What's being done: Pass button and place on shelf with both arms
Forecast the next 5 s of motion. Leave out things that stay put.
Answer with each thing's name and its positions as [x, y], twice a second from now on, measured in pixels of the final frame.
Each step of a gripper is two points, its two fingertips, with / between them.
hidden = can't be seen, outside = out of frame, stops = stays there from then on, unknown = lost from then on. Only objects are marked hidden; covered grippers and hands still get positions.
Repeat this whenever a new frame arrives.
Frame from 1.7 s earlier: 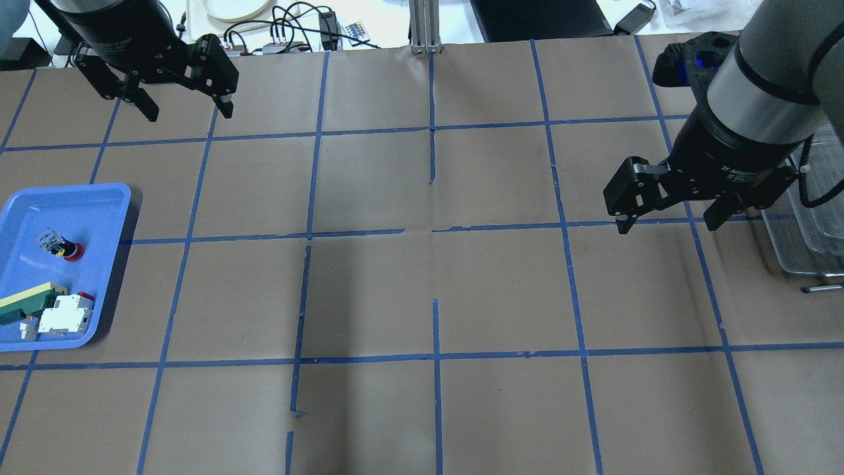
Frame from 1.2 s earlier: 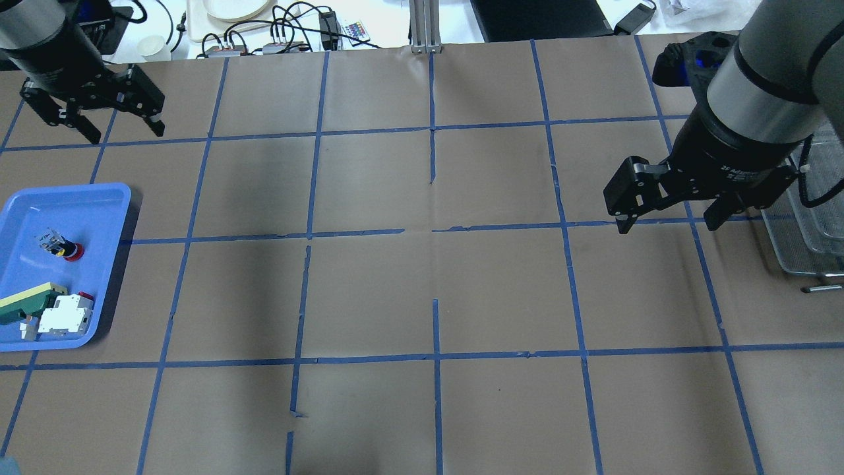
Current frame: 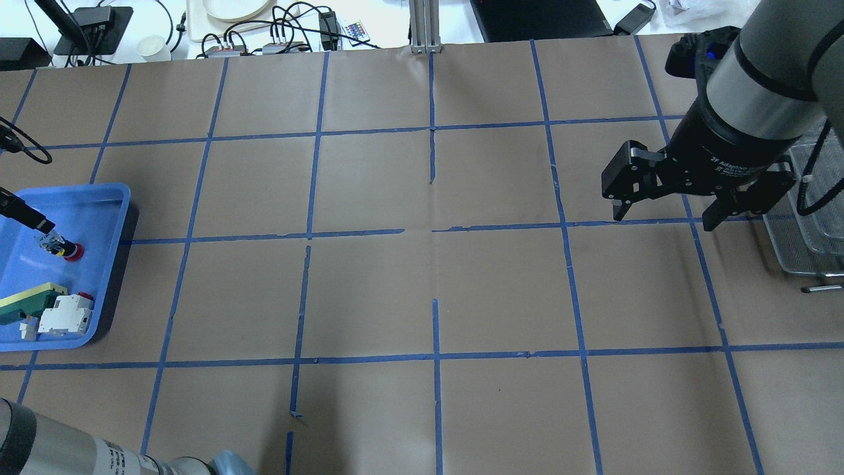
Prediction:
red push button: [61, 245] [61, 245] [61, 245] [61, 245] [71, 234] [146, 203] [222, 171] [311, 149] [351, 145] [377, 154] [388, 158]
robot's left gripper: [8, 204]/[43, 224] [19, 221]/[47, 244] [27, 228]/[53, 249] [37, 236]/[50, 246] [32, 228]/[47, 237] [107, 216]/[121, 217] [203, 179]/[210, 168] [303, 160]/[301, 142] [345, 160]/[339, 138] [370, 173]/[365, 152] [378, 177]/[374, 157]
robot's right gripper: [621, 214]/[703, 223] [605, 205]/[684, 225] [540, 182]/[599, 227] [527, 136]/[563, 200] [509, 127]/[535, 192] [493, 101]/[509, 171] [485, 99]/[493, 169] [494, 82]/[495, 150] [492, 87]/[492, 152] [457, 93]/[459, 159] [447, 101]/[451, 166]

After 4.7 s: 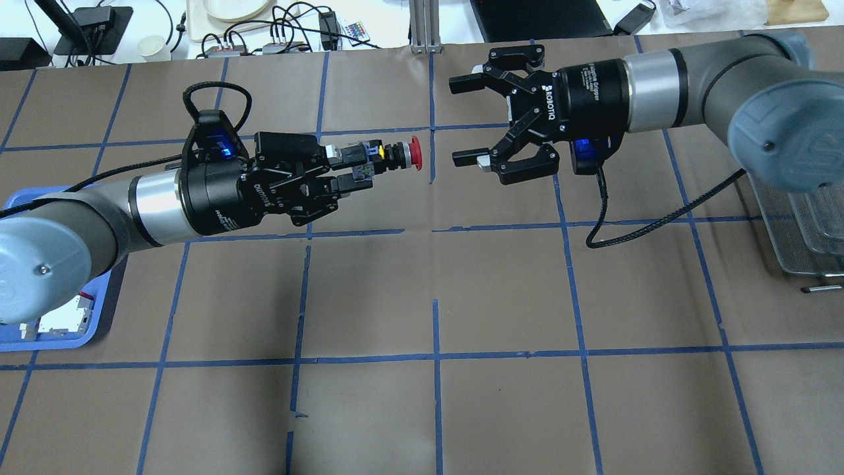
red push button: [386, 158] [389, 158] [389, 158] [389, 158] [389, 158] [389, 160] [391, 160] [429, 164] [487, 170] [544, 177] [701, 178]
robot's left gripper: [375, 176]/[370, 155] [378, 177]/[374, 156] [378, 177]/[374, 156] [378, 177]/[374, 156] [378, 177]/[374, 156] [378, 177]/[374, 156] [378, 179]/[374, 157] [371, 189]/[361, 143] [323, 192]/[323, 145] [237, 191]/[269, 158] [169, 151]/[229, 143]
robot's right gripper: [451, 91]/[454, 158] [440, 110]/[445, 174] [425, 119]/[431, 182] [408, 129]/[416, 193] [404, 134]/[412, 198] [398, 148]/[402, 186] [397, 151]/[400, 179] [406, 148]/[409, 173] [461, 140]/[467, 166] [543, 167]/[561, 187] [688, 176]/[717, 180]

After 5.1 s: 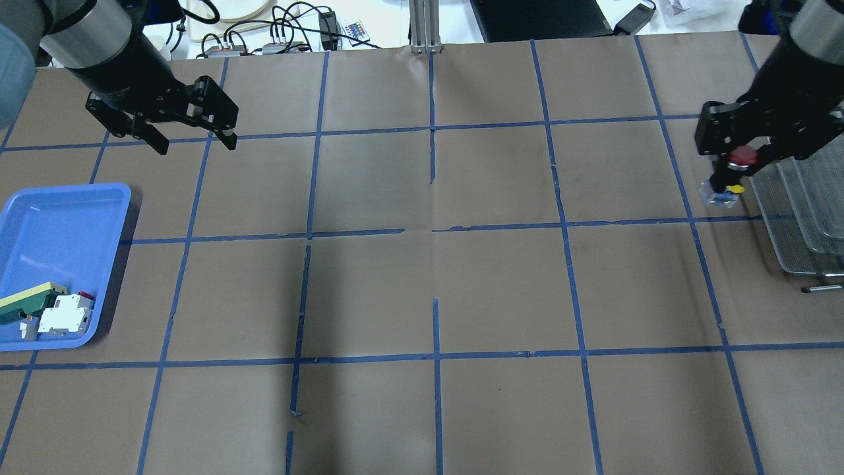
red push button: [728, 178] [832, 158] [841, 133] hidden hidden hidden [841, 157] [843, 160] [843, 160] [843, 160] hidden
robot's left gripper: [168, 149]/[231, 144] [159, 152]/[228, 153] [155, 138]/[224, 140] [159, 138]/[227, 139] [159, 136]/[228, 137] [167, 140]/[235, 137] [169, 143]/[238, 135] stops
robot's right gripper: [718, 172]/[747, 174] [831, 143]/outside outside outside outside outside outside outside [772, 159]/outside [614, 190]/[688, 190] [596, 225]/[672, 228]

